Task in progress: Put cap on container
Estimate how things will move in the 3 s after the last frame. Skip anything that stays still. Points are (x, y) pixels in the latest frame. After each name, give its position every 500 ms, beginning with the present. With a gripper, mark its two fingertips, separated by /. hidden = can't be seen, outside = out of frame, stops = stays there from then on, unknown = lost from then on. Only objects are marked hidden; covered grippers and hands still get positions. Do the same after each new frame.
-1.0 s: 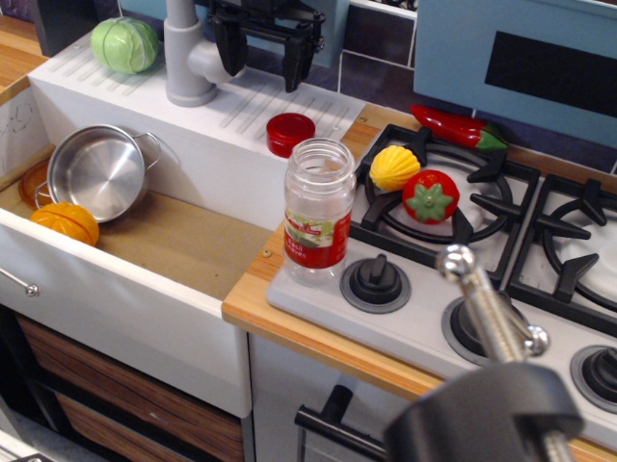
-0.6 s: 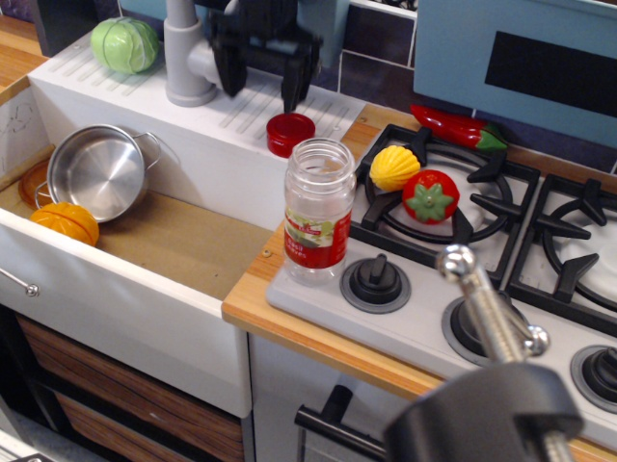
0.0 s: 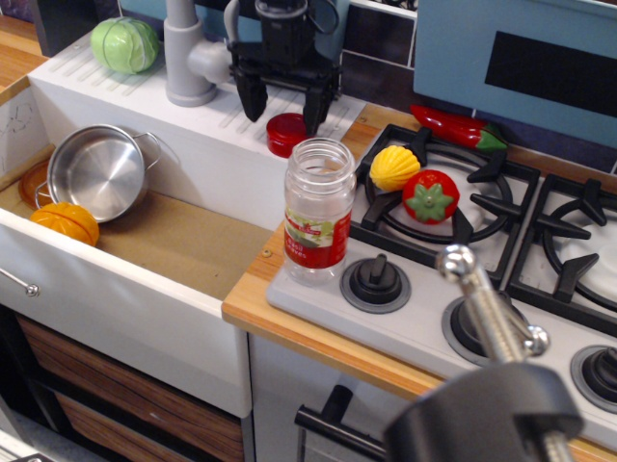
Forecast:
red cap: (290, 135) (287, 121) (284, 108) (304, 104) (337, 103) (310, 123) (301, 151)
black robot gripper: (254, 120)/(311, 135) (254, 116)/(312, 129) (254, 113)/(313, 123) (270, 111)/(337, 123) (299, 113)/(374, 126) (272, 130)/(346, 148) (264, 159)/(335, 179)

